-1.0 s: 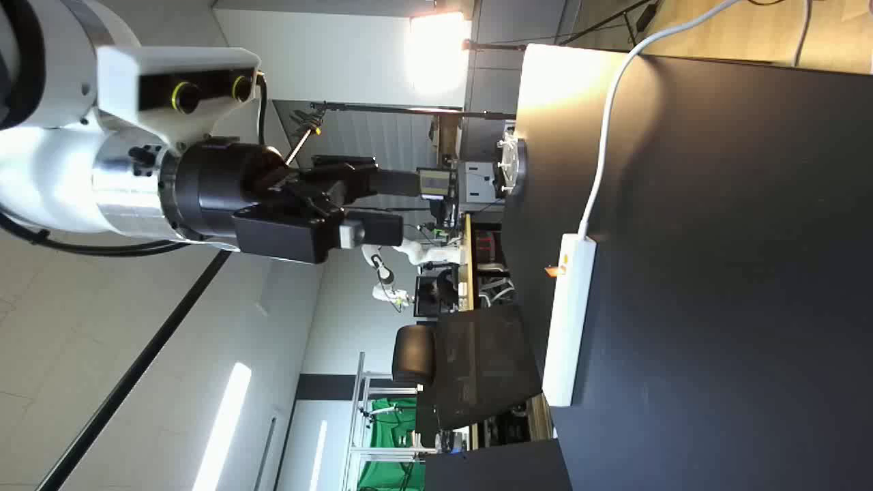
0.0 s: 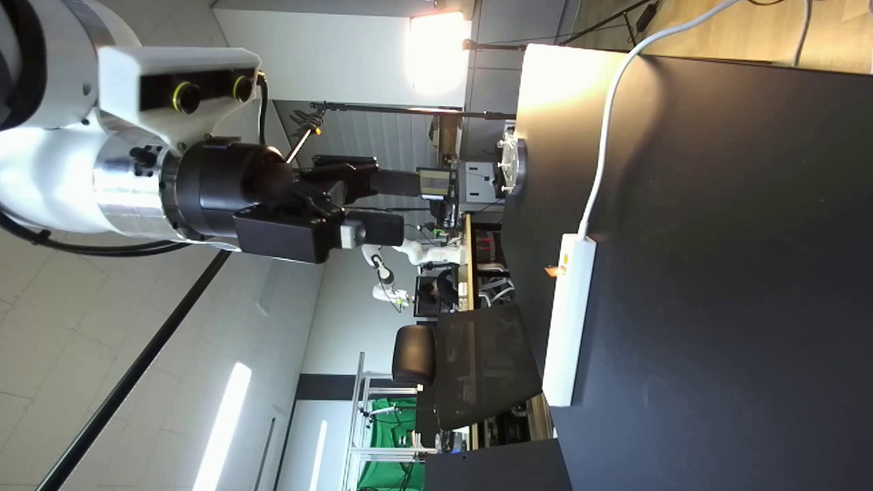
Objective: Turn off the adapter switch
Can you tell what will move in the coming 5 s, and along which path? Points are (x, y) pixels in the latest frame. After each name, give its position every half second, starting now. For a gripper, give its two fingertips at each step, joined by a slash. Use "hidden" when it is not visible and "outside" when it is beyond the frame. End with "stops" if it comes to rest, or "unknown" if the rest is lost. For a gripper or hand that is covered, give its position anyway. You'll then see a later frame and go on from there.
black robot gripper: (402, 229)/(419, 184) (397, 236)/(407, 202) (398, 261)/(400, 248) (424, 270)/(424, 264) (433, 273)/(433, 268) (435, 272)/(435, 267) (462, 271)/(462, 267) (508, 264)/(508, 260) (540, 248)/(538, 244) (557, 245)/(556, 242) (563, 258)/(561, 254)

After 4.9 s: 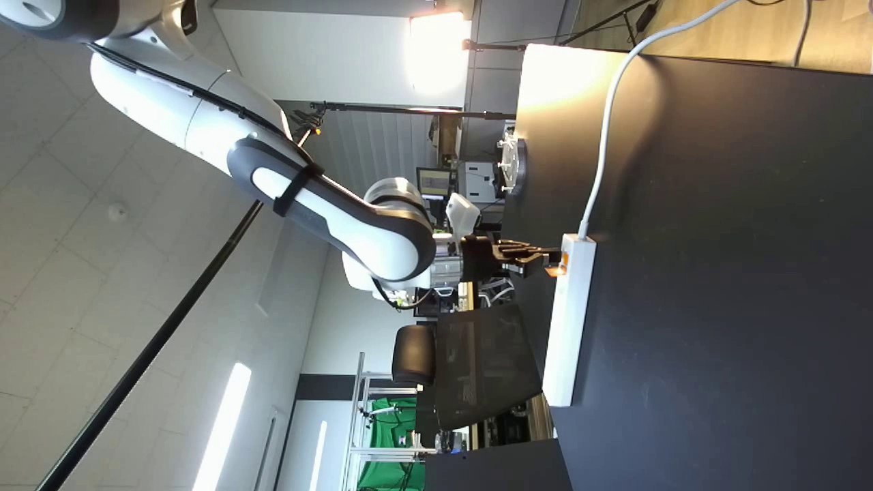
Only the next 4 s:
black robot gripper: (562, 258)/(561, 254) (566, 259)/(564, 255) (566, 259)/(565, 255) (566, 258)/(565, 254) (566, 259)/(565, 255) (566, 259)/(565, 255) (556, 259)/(553, 255) (507, 258)/(506, 252) (452, 251)/(452, 245)

